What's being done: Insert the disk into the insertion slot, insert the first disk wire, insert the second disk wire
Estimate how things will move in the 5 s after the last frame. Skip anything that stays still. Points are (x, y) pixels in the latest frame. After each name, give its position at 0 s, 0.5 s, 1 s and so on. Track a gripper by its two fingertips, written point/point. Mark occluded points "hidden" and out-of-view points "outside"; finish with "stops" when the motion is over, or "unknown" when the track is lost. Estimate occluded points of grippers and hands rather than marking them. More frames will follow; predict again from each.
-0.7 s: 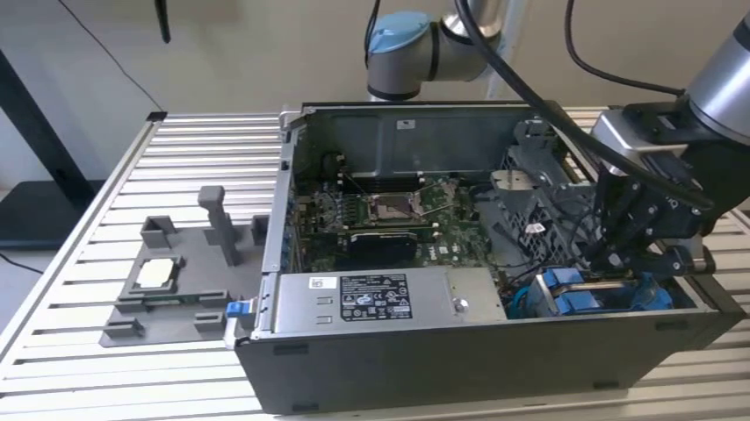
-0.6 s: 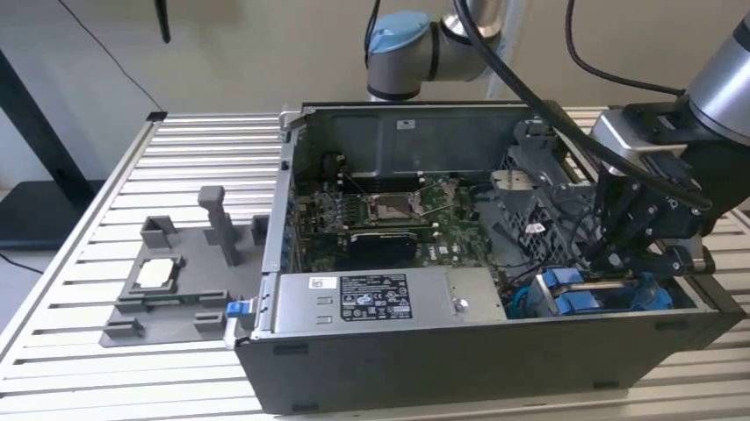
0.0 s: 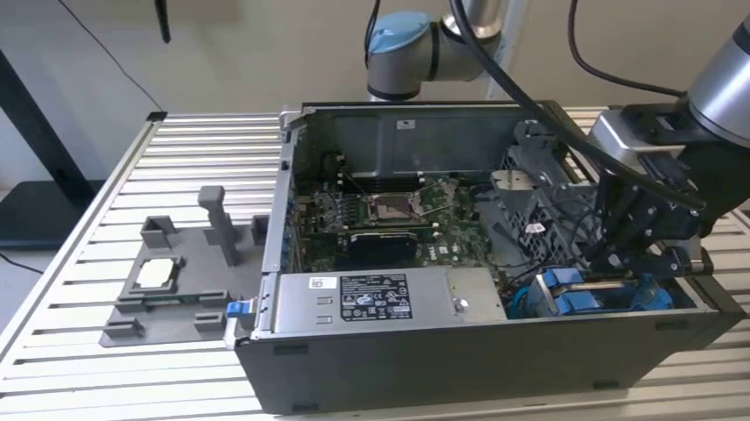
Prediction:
gripper: (594, 261)/(597, 266) (594, 262)/(597, 267) (593, 263)/(596, 268) (593, 263)/(595, 268) (592, 264)/(594, 269) (591, 266)/(593, 271) (590, 266)/(593, 271) (589, 263)/(594, 275) (593, 257)/(599, 268) (599, 249)/(604, 260) (602, 244)/(608, 256)

